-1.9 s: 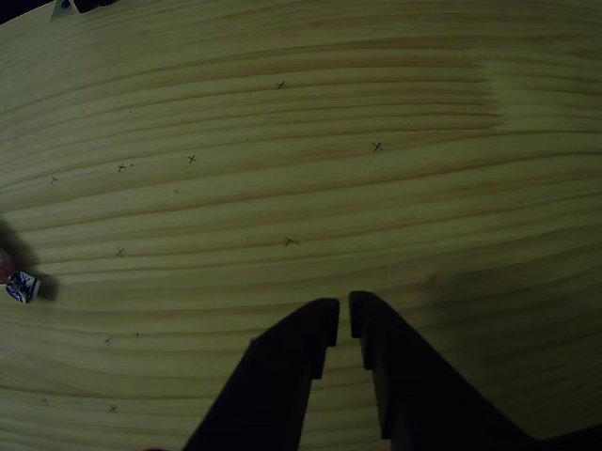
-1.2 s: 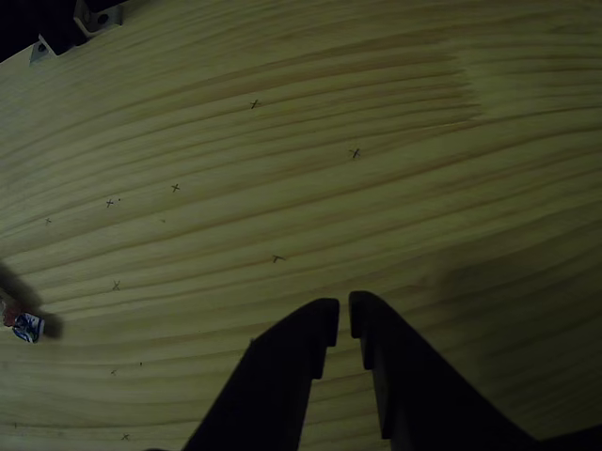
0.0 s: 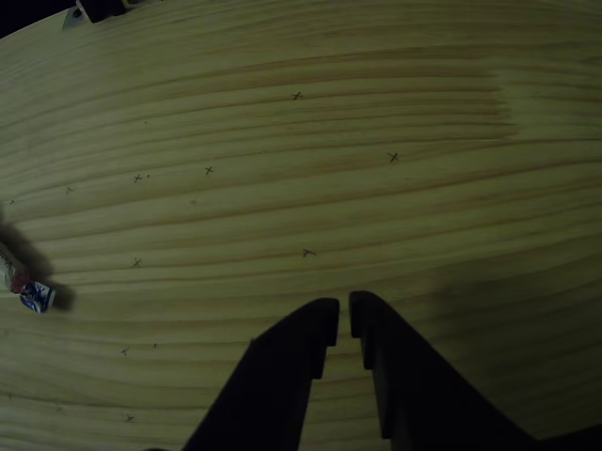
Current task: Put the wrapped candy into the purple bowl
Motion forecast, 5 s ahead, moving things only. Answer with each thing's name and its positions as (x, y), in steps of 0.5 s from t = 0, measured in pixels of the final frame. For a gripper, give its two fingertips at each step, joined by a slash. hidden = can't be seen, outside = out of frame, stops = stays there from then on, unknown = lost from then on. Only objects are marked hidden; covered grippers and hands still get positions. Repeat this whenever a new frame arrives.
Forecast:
White Rabbit wrapped candy: (11, 273) (15, 304) (100, 329) (184, 323) (246, 296) (307, 270) (335, 270) (260, 293) (265, 296) (285, 295) (303, 294)
black robot gripper: (331, 302)/(357, 295) (331, 302)/(357, 295) (331, 302)/(357, 295) (326, 301)/(357, 295) (303, 301)/(357, 296) (280, 300)/(357, 297) (235, 298)/(357, 296) (228, 297)/(357, 295) (222, 297)/(357, 295) (238, 297)/(357, 295) (261, 297)/(357, 296)

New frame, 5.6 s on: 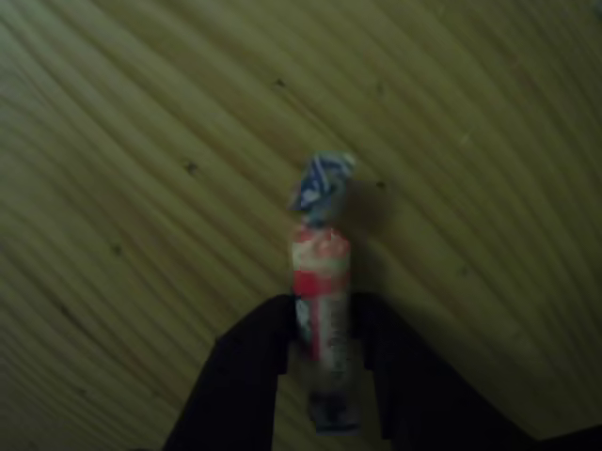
White Rabbit wrapped candy: (324, 294) (323, 299) (323, 300) (323, 298) (323, 297) (323, 298) (323, 298) (311, 302) hidden hidden hidden
black robot gripper: (289, 298)/(357, 296) (289, 301)/(357, 299) (290, 301)/(357, 298) (290, 299)/(357, 296) (290, 299)/(357, 295) (290, 300)/(357, 295) (290, 300)/(357, 295) (265, 299)/(357, 295) (265, 300)/(356, 296) (293, 302)/(356, 298) (321, 305)/(356, 299)

